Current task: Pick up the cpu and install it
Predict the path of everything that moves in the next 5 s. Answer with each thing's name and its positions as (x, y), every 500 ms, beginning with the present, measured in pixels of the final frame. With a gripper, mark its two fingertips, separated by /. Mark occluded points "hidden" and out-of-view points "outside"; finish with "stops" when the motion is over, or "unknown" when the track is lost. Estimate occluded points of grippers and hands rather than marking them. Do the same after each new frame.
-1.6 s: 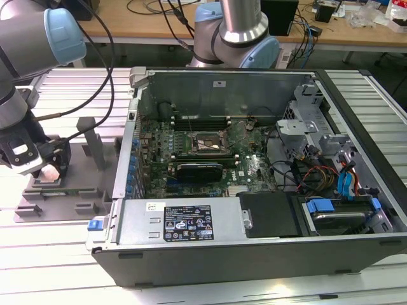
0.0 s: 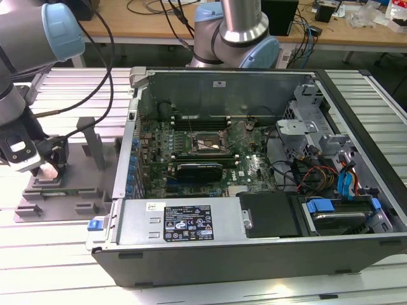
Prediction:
silver square CPU: (48, 173) (47, 172) (47, 171) (46, 170) (44, 167) (40, 162) (37, 157) (33, 152) (30, 148) (27, 144) (20, 133)
gripper: (65, 173)/(44, 175) (64, 171)/(43, 173) (64, 171)/(43, 173) (64, 171)/(43, 173) (63, 170)/(42, 171) (61, 166)/(39, 168) (57, 160)/(34, 162) (53, 154)/(30, 156) (50, 149)/(26, 150) (47, 143)/(23, 144) (42, 135)/(17, 137)

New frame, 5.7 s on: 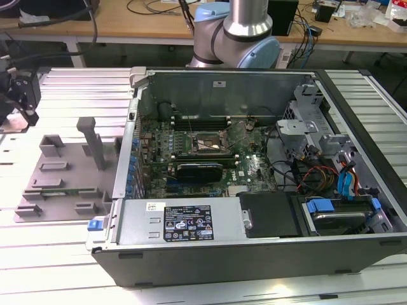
silver square CPU: (15, 124) (11, 120) (7, 113) (2, 104) (0, 98) (0, 93) (0, 89) (0, 85) (0, 84) (3, 83) (9, 83)
gripper: (37, 127)/(11, 128) (35, 123)/(9, 124) (32, 118)/(5, 119) (27, 110)/outside (22, 102)/outside (19, 96)/outside (15, 90)/outside (17, 89)/outside (23, 89)/outside (28, 89)/outside (33, 89)/(3, 91)

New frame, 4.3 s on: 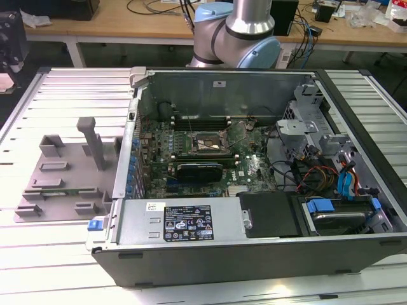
silver square CPU: (0, 83) (6, 83) (14, 83) (23, 83) (33, 83) (41, 83) (47, 83) (55, 83) (64, 83) (69, 83) (74, 83)
gripper: (25, 89)/outside (31, 89)/(1, 91) (37, 89)/(7, 91) (47, 89)/(17, 90) (56, 89)/(27, 90) (63, 89)/(34, 90) (70, 89)/(41, 90) (77, 89)/(48, 90) (84, 89)/(55, 90) (90, 89)/(61, 90) (96, 89)/(67, 90)

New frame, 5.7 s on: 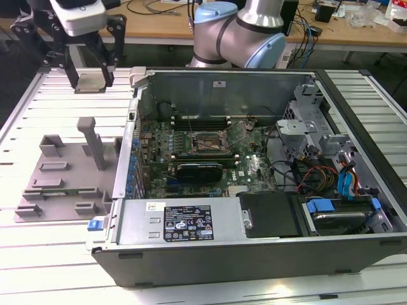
silver square CPU: (91, 83) (99, 83) (107, 83) (117, 83) (131, 83) (149, 83) (165, 83) (180, 83) (196, 83) (208, 84) (215, 85)
gripper: (108, 89)/(80, 90) (118, 88)/(89, 90) (125, 88)/(97, 90) (135, 88)/(107, 90) (146, 88)/(118, 89) (162, 88)/(135, 89) (179, 88)/(152, 89) (195, 88)/(168, 89) (210, 88)/(183, 89) (222, 88)/(196, 89) (226, 88)/(200, 90)

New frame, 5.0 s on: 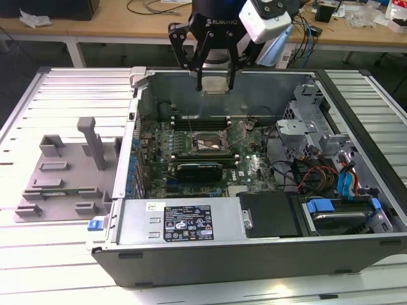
silver square CPU: (215, 85) (215, 92) (214, 98) (213, 104) (211, 110) (210, 113) (210, 115) stops
gripper: (226, 88)/(200, 90) (227, 95)/(201, 97) (226, 104)/(201, 105) (224, 109)/(200, 110) (222, 112)/(199, 113) (221, 115)/(199, 116) (221, 117)/(199, 118) (220, 119)/(198, 120) stops

